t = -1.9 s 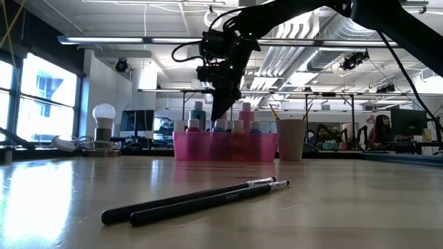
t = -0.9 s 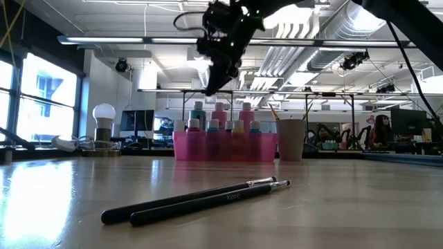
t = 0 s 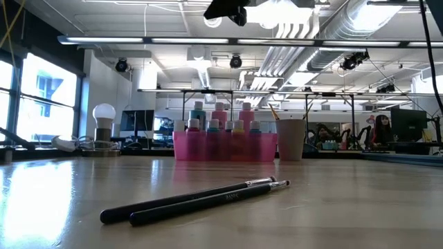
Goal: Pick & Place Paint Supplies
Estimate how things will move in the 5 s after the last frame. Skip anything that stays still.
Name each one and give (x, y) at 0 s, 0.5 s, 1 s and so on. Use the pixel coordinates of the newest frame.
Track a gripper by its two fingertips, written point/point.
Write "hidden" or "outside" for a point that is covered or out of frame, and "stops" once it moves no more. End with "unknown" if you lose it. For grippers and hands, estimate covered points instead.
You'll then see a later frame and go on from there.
robot's right gripper: (207, 16)/(207, 16) (185, 40)/(185, 40) (219, 14)/(219, 14) (262, 4)/(262, 4) outside outside outside (272, 6)/(272, 6) (269, 13)/(269, 13) stops

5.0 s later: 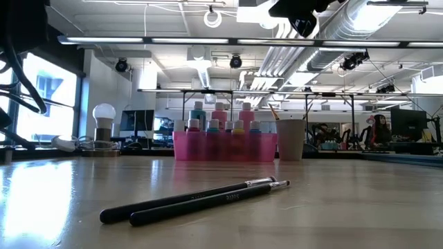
black makeup brush with silver ferrule: hidden hidden hidden hidden (87, 167) (151, 164) (172, 163) (177, 163) stops
black makeup brush with silver ferrule: hidden hidden hidden hidden (83, 170) (146, 166) (163, 165) (156, 165) stops
robot's left gripper: outside outside outside outside (60, 158)/(60, 158) (26, 169)/(26, 169) (58, 141)/(58, 141) (107, 48)/(107, 48) outside outside outside
robot's right gripper: (269, 14)/(269, 14) (269, 14)/(269, 14) (267, 21)/(267, 21) (267, 19)/(267, 19) (267, 19)/(267, 19) (271, 27)/(271, 27) (267, 49)/(267, 49) (260, 37)/(260, 37) (242, 18)/(242, 18) (240, 16)/(240, 16) (241, 22)/(241, 22)

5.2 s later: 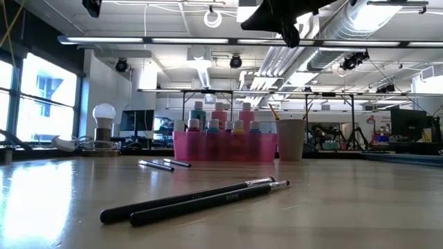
robot's left gripper: outside outside (94, 13)/(94, 13) (94, 18)/(94, 18) (96, 17)/(96, 17) (112, 43)/(112, 43) (108, 71)/(108, 71) (112, 66)/(112, 66) (115, 62)/(115, 62) (110, 48)/(110, 48) (109, 25)/(109, 25)
robot's right gripper: (242, 26)/(242, 26) (241, 24)/(241, 24) (220, 47)/(220, 47) (207, 66)/(207, 66) (204, 51)/(204, 51) (204, 47)/(204, 47) (204, 47)/(204, 47) (200, 44)/(200, 44) (200, 39)/(200, 39) (187, 63)/(187, 63) (160, 53)/(160, 53)

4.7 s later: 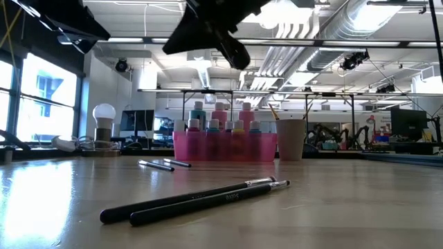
black makeup brush with silver ferrule: (177, 163) (177, 163) (177, 163) (177, 163) (177, 163) (177, 163) (189, 164) (219, 164) (249, 165) (245, 165) (242, 165)
robot's left gripper: (109, 37)/(109, 37) (103, 10)/(103, 10) outside outside outside outside (91, 0)/(91, 0) (91, 3)/(91, 3) stops
robot's right gripper: (168, 50)/(168, 50) (171, 67)/(171, 67) (168, 95)/(168, 95) (169, 110)/(169, 110) (160, 117)/(170, 122) (167, 147)/(178, 150) (185, 164)/(190, 164) (217, 174)/(218, 174) (270, 165)/(270, 165) (264, 166)/(268, 165) (256, 166)/(262, 166)

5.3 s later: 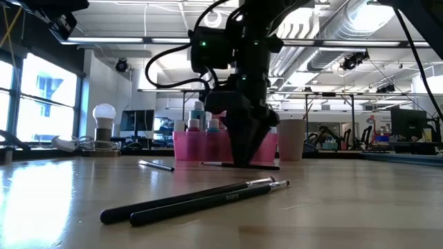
black makeup brush with silver ferrule: (241, 165) (242, 165) (239, 162) (236, 159) (236, 160) (236, 161) (232, 158) (237, 158) (246, 160) (248, 162) (246, 164)
robot's right gripper: (240, 163)/(247, 164) (212, 156)/(220, 157) (200, 157)/(209, 157) (198, 164)/(206, 164) (201, 164)/(202, 164) (197, 149)/(197, 149) (192, 142)/(192, 142) (195, 143)/(195, 143) (209, 150)/(209, 150) stops

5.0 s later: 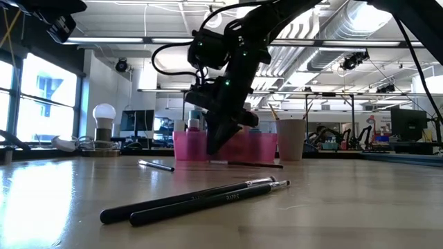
black makeup brush with silver ferrule: (246, 164) (246, 165) (246, 165) (247, 163) (248, 160) (247, 136) (245, 97) (254, 69) (280, 56) (296, 50) (276, 73)
robot's left gripper: (86, 8)/(86, 8) (85, 11)/(85, 11) (85, 11)/(85, 11) (84, 13)/(84, 13) (83, 15)/(83, 15) (83, 15)/(83, 15) (83, 15)/(83, 15) (83, 16)/(83, 16) (82, 17)/(82, 17) (89, 27)/(89, 27) (94, 30)/(94, 30)
robot's right gripper: (210, 152)/(211, 152) (207, 153)/(211, 154) (208, 155)/(217, 156) (207, 167)/(216, 166) (209, 166)/(210, 166) (210, 159)/(210, 159) (203, 109)/(203, 109) (232, 32)/(232, 33) (269, 7)/(269, 7) (279, 44)/(279, 44) (259, 61)/(259, 62)

